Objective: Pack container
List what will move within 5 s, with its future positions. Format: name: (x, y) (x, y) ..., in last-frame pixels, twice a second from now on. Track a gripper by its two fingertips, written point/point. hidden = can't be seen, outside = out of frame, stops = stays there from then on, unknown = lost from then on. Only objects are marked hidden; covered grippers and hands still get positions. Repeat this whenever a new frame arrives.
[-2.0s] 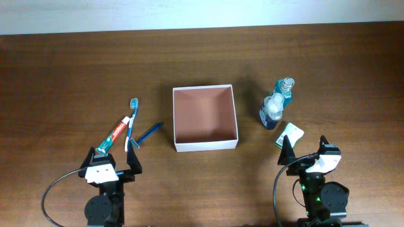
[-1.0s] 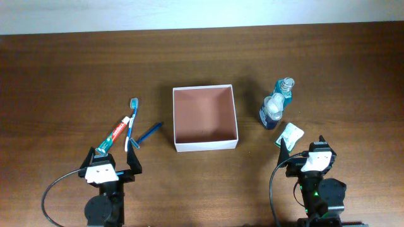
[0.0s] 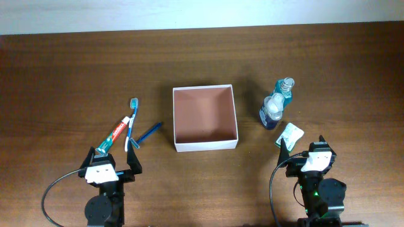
robot's left gripper: (94, 148)/(128, 142) (94, 148)/(128, 142) (94, 148)/(128, 142) (94, 148)/(128, 142) (94, 148)/(128, 142) (100, 145)/(133, 142) (107, 141)/(141, 141) (111, 124)/(143, 123) (129, 130)/(145, 131) (139, 125)/(151, 129) (145, 128)/(156, 133)

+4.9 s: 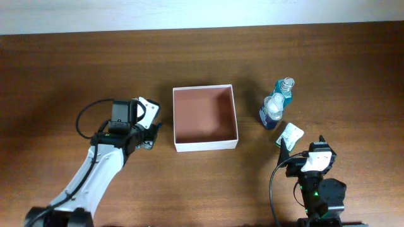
blue razor: (147, 135) (147, 135) (147, 135) (147, 135) (147, 135) (148, 135) (148, 136) (150, 136) (150, 135) (148, 113) (160, 99)
robot's left gripper: (144, 126)/(156, 131) (146, 131)/(157, 136) (146, 131)/(156, 136) (147, 128)/(157, 133) (147, 129)/(155, 134) (147, 131)/(152, 134) (148, 133)/(152, 135) (150, 134)/(152, 136) (150, 134)/(152, 135) (144, 106)/(147, 106) (163, 96)/(165, 96)

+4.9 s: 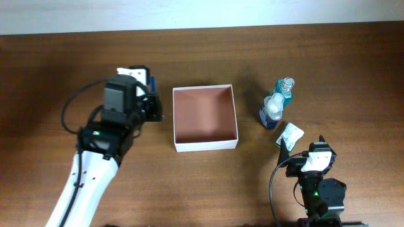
blue razor: (153, 96) (190, 110) (191, 109) (192, 106) (192, 105) (190, 107) (189, 111) (188, 111) (187, 111) (187, 111) (186, 114)
robot's left gripper: (154, 95)/(156, 95) (190, 106)/(192, 106) (189, 107)/(192, 107) (192, 98)/(194, 98) (189, 105)/(191, 105) (188, 110)/(190, 110) (187, 111)/(189, 111) (185, 111)/(187, 111) stops

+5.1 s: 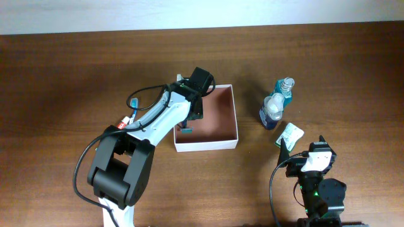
robot's left gripper: (181, 112)/(186, 112) (181, 113)/(186, 113) (176, 98)/(181, 99) (124, 99)/(134, 99) (108, 104)/(123, 104) (106, 123)/(123, 122) (108, 126)/(128, 128) (107, 129)/(125, 131) (110, 132)/(127, 134) (115, 133)/(124, 134) (120, 131)/(128, 132)

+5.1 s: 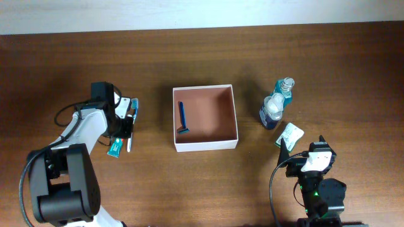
red and teal toothpaste tube: (120, 137) (121, 136) (121, 136) (121, 136) (120, 135) (118, 130) (120, 111) (142, 106) (168, 105) (194, 103) (193, 114)
robot's left gripper: (120, 131)/(128, 132) (119, 131)/(126, 131) (117, 132)/(127, 132) (117, 137)/(127, 136) (119, 135)/(125, 135) (119, 133)/(121, 133) (118, 110)/(120, 110) (142, 95)/(144, 94) (184, 99)/(186, 99) (192, 101)/(194, 101) (191, 111)/(192, 111)

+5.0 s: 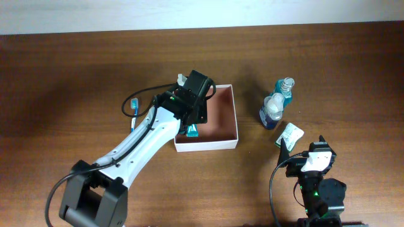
red and teal toothpaste tube: (193, 114) (189, 117) stops
robot's left gripper: (191, 111)/(192, 111) (186, 115)/(188, 115) (186, 117)/(188, 117) (185, 117)/(187, 117) (185, 118)/(186, 118) (183, 122)/(185, 122) (179, 121)/(187, 121) (186, 105)/(192, 105) (157, 97)/(163, 97) (127, 98)/(139, 97) (127, 119)/(141, 117)

